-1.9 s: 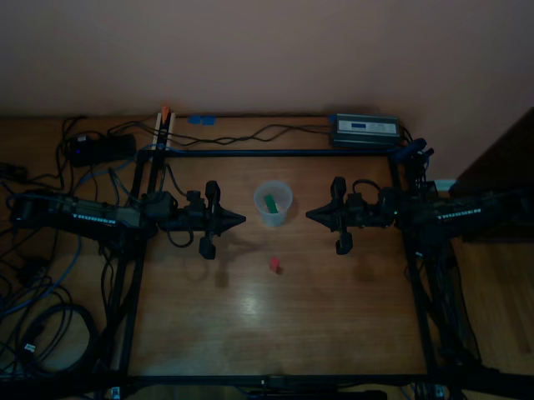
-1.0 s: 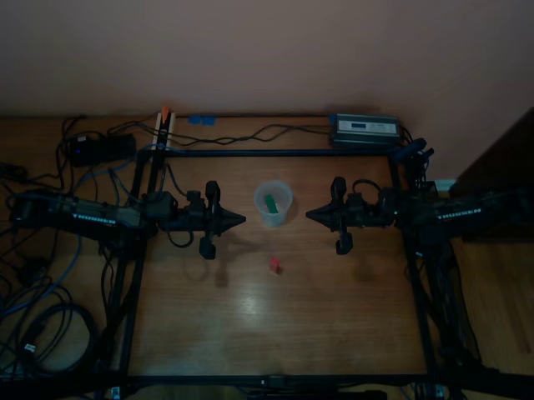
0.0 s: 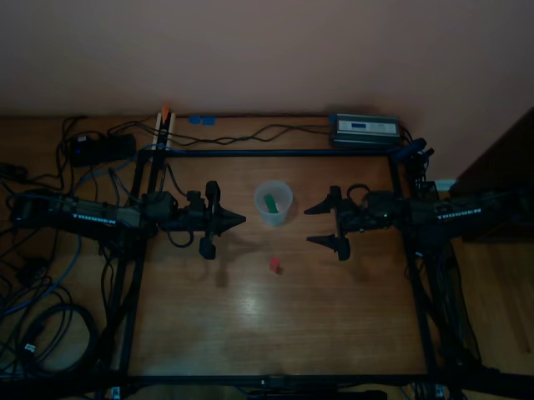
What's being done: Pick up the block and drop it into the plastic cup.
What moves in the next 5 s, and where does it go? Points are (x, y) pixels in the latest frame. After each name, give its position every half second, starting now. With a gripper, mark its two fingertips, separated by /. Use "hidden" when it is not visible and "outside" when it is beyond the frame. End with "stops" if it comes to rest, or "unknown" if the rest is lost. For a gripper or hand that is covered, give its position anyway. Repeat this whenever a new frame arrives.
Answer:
red block: (275, 265) (275, 265) (275, 265) (275, 265) (275, 265) (275, 267) (284, 257) (295, 218) (284, 183) (274, 176) (273, 185)
robot's right gripper: (304, 239)/(301, 214) (294, 250)/(292, 234) (288, 266)/(286, 247) (275, 271)/(273, 253) (267, 280)/(265, 262) (266, 272)/(265, 268) (270, 264)/(270, 259) (289, 223)/(289, 217) (274, 179)/(275, 174) (258, 178)/(260, 173) (260, 179)/(261, 173)

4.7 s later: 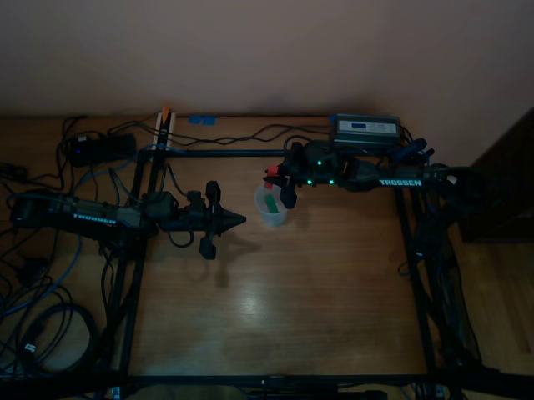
red block: (271, 177) (275, 191) (279, 205) stops
robot's right gripper: (260, 177)/(262, 173) (259, 183)/(263, 168) (262, 177)/(269, 161) (306, 169)/(306, 168) (319, 181)/(320, 178) stops

